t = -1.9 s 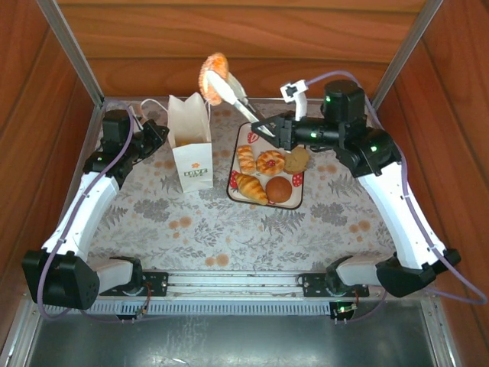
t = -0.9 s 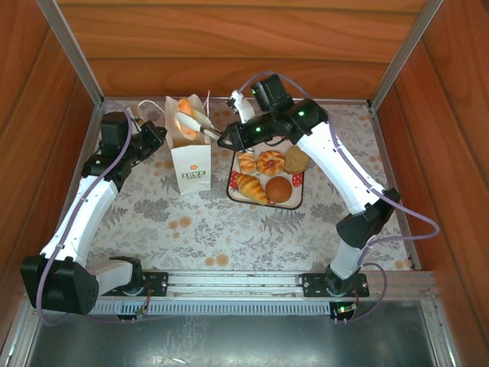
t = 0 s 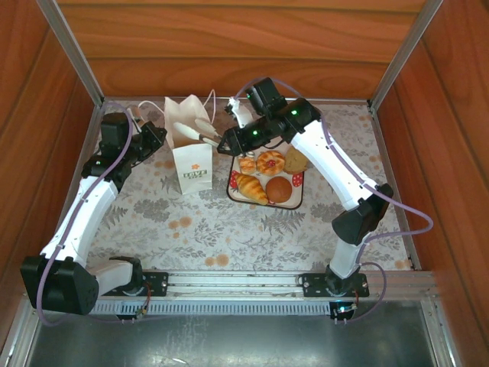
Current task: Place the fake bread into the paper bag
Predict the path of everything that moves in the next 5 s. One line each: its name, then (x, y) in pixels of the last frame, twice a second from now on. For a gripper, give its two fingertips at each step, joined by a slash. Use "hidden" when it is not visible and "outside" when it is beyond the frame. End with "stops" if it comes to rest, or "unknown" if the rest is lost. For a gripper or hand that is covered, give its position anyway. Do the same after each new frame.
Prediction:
white paper bag: (189, 144) (193, 140) (200, 133) stops
white-tipped metal tongs: (207, 136) (238, 115) (283, 111) (303, 127) (304, 143) (287, 153) (262, 160) (254, 164) (254, 165) (252, 163) (258, 153)
striped oblong bread roll: (246, 160) (246, 160) (246, 160) (246, 160) (246, 160) (246, 160) (246, 160) (246, 159) (246, 159) (246, 159) (251, 144)
robot's left gripper: (165, 131)/(165, 130) (171, 123)/(171, 123) (182, 112)/(182, 111) (193, 108)/(194, 108) (190, 112)/(197, 107) (155, 120)/(170, 110) (142, 140)/(159, 129) (142, 147)/(159, 135) (145, 148)/(161, 135) (145, 148)/(161, 135) (149, 147)/(164, 134)
robot's right gripper: (219, 151)/(230, 148) (244, 131)/(254, 129) (292, 128)/(302, 130) (307, 146)/(317, 150) (305, 154)/(315, 158) (287, 165)/(299, 165) (262, 168)/(274, 165) (257, 171)/(270, 167) (257, 174)/(269, 170) (256, 172)/(267, 168) (257, 170)/(266, 166)

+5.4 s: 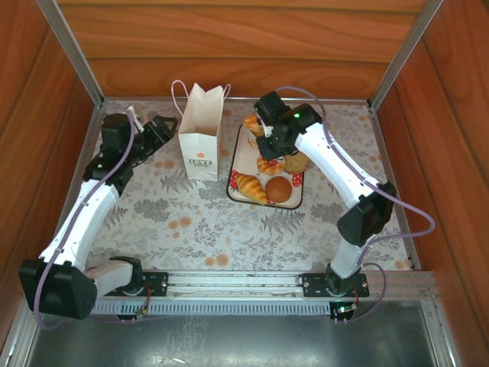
white-tipped metal tongs: (264, 143) (272, 112) (228, 89) (211, 110) (216, 124) (217, 127) (215, 119) (225, 103) (250, 123) (276, 142) (302, 161)
striped oblong bread roll: (255, 128) (262, 90) (209, 63) (194, 89) (203, 106) (205, 118) (199, 129) stops
robot's left gripper: (163, 132)/(176, 121) (173, 122)/(185, 112) (178, 121)/(187, 113) (180, 116)/(184, 113) (178, 116)/(179, 115) (177, 118)/(177, 118) (177, 119)/(178, 118) (174, 123)/(186, 113) (164, 120)/(180, 109) (154, 131)/(171, 119) (154, 133)/(171, 122)
robot's right gripper: (267, 153)/(276, 151) (276, 128)/(287, 126) (239, 110)/(248, 106) (217, 130)/(227, 125) (225, 136)/(235, 131) (227, 138)/(240, 131) (225, 131)/(238, 125) (232, 121)/(245, 115) (270, 112)/(284, 109) (304, 143)/(317, 144) (297, 167)/(307, 169)

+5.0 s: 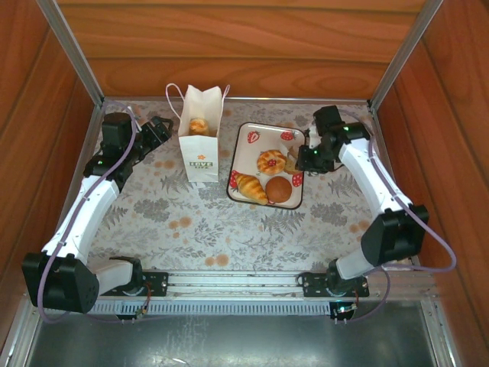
white-tipped metal tongs: (302, 161) (294, 164) (291, 164) (293, 153) (295, 123) (270, 92) (232, 95) (228, 116) (226, 124) (225, 117) (244, 106)
ring-shaped bread: (271, 163) (271, 163) (271, 162) (270, 146) (270, 105) (237, 67) (199, 75) (202, 103) (205, 115) (206, 135) (207, 135)
robot's left gripper: (154, 133)/(171, 122) (153, 133)/(170, 121) (153, 133)/(170, 122) (151, 132)/(168, 120) (162, 125)/(174, 114) (175, 119)/(184, 112) (177, 119)/(182, 115) (175, 119)/(179, 116) (175, 119)/(178, 117) (174, 120)/(179, 115) (166, 123)/(179, 112)
robot's right gripper: (297, 167)/(307, 169) (290, 170)/(301, 170) (290, 174)/(299, 174) (293, 171)/(300, 171) (300, 141)/(307, 140) (279, 108)/(286, 106) (237, 115)/(244, 112) (242, 131)/(248, 127) (238, 138)/(246, 133) (236, 132)/(246, 126) (254, 127)/(264, 121)

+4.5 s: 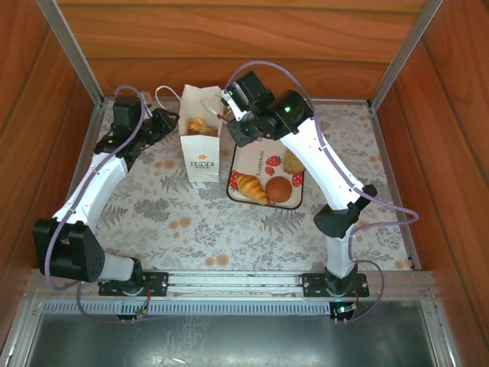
white-tipped metal tongs: (225, 117) (244, 106) (278, 153) (270, 188) (263, 190) (259, 193) (259, 192) (264, 187) (272, 167) (280, 148) (269, 131)
croissant: (251, 188) (251, 188) (251, 188) (251, 188) (251, 188) (251, 186) (251, 186) (254, 182) (261, 158) (268, 134) (256, 116)
robot's left gripper: (174, 120)/(179, 115) (166, 123)/(179, 112) (143, 140)/(161, 126) (137, 146)/(156, 131) (137, 150)/(157, 134) (136, 150)/(155, 134) (135, 150)/(155, 134) (133, 150)/(154, 134) (137, 143)/(158, 128) (147, 134)/(168, 122) (153, 137)/(173, 125)
robot's right gripper: (236, 132)/(246, 126) (253, 126)/(264, 121) (282, 168)/(292, 164) (274, 196)/(283, 191) (269, 197)/(282, 191) (268, 202)/(280, 196) (269, 204)/(278, 199) (273, 197)/(281, 193) (285, 183)/(294, 181) (286, 163)/(295, 162) (285, 143)/(294, 142)

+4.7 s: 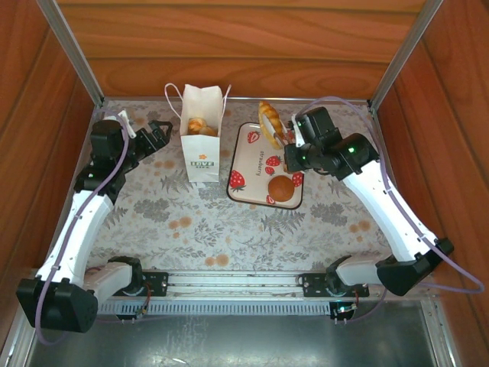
white-tipped metal tongs: (283, 140) (260, 125) (238, 110) (215, 96) (218, 110) (220, 123) (221, 121) (227, 109) (233, 96) (277, 102) (288, 151)
croissant: (270, 125) (247, 110) (223, 95) (199, 80) (203, 98) (207, 112) (208, 114) (207, 120) (206, 126) stops
robot's left gripper: (150, 136)/(170, 124) (155, 132)/(174, 121) (161, 126)/(178, 116) (177, 121)/(189, 115) (179, 120)/(185, 117) (177, 121)/(181, 119) (178, 121)/(182, 120) (179, 121)/(182, 120) (176, 122)/(185, 119) (160, 120)/(178, 114) (141, 140)/(162, 131)
robot's right gripper: (286, 156)/(295, 155) (282, 134)/(291, 133) (256, 111)/(264, 109) (226, 113)/(234, 111) (226, 128)/(234, 125) (231, 136)/(238, 133) (230, 138)/(241, 133) (229, 135)/(241, 129) (244, 118)/(256, 113) (287, 126)/(301, 122) (301, 173)/(314, 171)

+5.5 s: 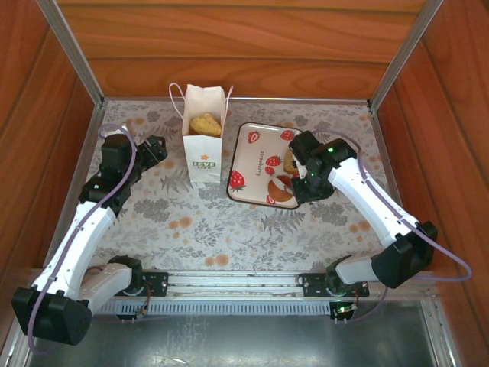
white-tipped metal tongs: (293, 187) (289, 190) (286, 192) (288, 192) (288, 179) (279, 142) (251, 111) (230, 108) (222, 117) (219, 115) (239, 92)
round brown bun: (281, 189) (281, 188) (281, 188) (282, 188) (278, 171) (265, 127) (234, 94) (215, 92) (212, 102) (209, 106) (207, 107)
robot's left gripper: (142, 150)/(162, 139) (140, 150)/(160, 138) (139, 151)/(159, 138) (139, 151)/(159, 138) (145, 141)/(165, 130) (165, 122)/(180, 113) (174, 121)/(187, 113) (177, 121)/(185, 115) (178, 120)/(183, 117) (177, 121)/(183, 117) (164, 118)/(177, 110)
robot's right gripper: (299, 200)/(312, 197) (294, 202)/(308, 200) (290, 202)/(304, 200) (292, 205)/(303, 203) (294, 194)/(304, 192) (293, 160)/(303, 158) (265, 131)/(275, 127) (233, 127)/(242, 123) (234, 130)/(244, 126) (232, 128)/(245, 122) (246, 112)/(260, 106)

